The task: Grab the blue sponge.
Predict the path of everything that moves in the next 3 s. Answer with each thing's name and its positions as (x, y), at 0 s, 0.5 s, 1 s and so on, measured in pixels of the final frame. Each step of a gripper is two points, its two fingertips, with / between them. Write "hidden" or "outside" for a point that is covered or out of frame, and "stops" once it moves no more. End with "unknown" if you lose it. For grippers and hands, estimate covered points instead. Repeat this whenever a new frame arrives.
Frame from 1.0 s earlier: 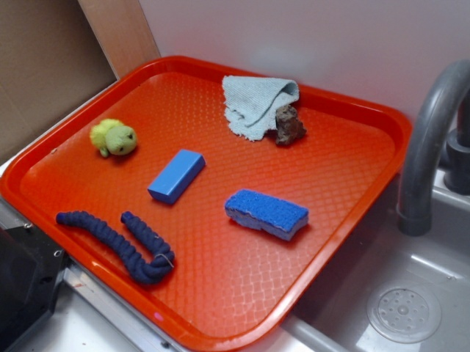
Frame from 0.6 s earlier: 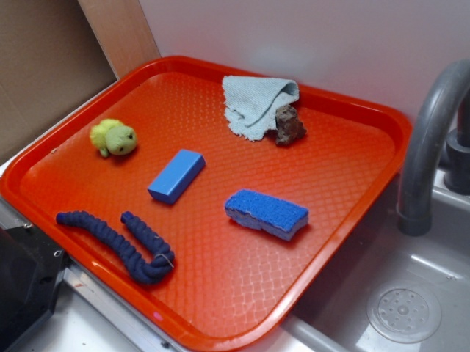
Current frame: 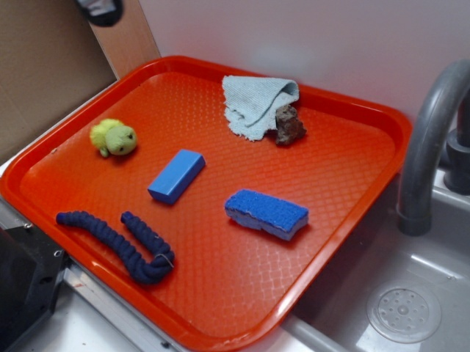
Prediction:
blue sponge: (267, 214) (267, 214) (267, 214) (267, 214) (267, 213) (225, 161) (156, 74)
black robot gripper: (106, 21)/(162, 0) (187, 93)/(249, 17) (214, 171)/(285, 101) (233, 223)/(306, 156) (246, 242)/(305, 191) (218, 191)/(251, 149) (165, 104)/(170, 68)

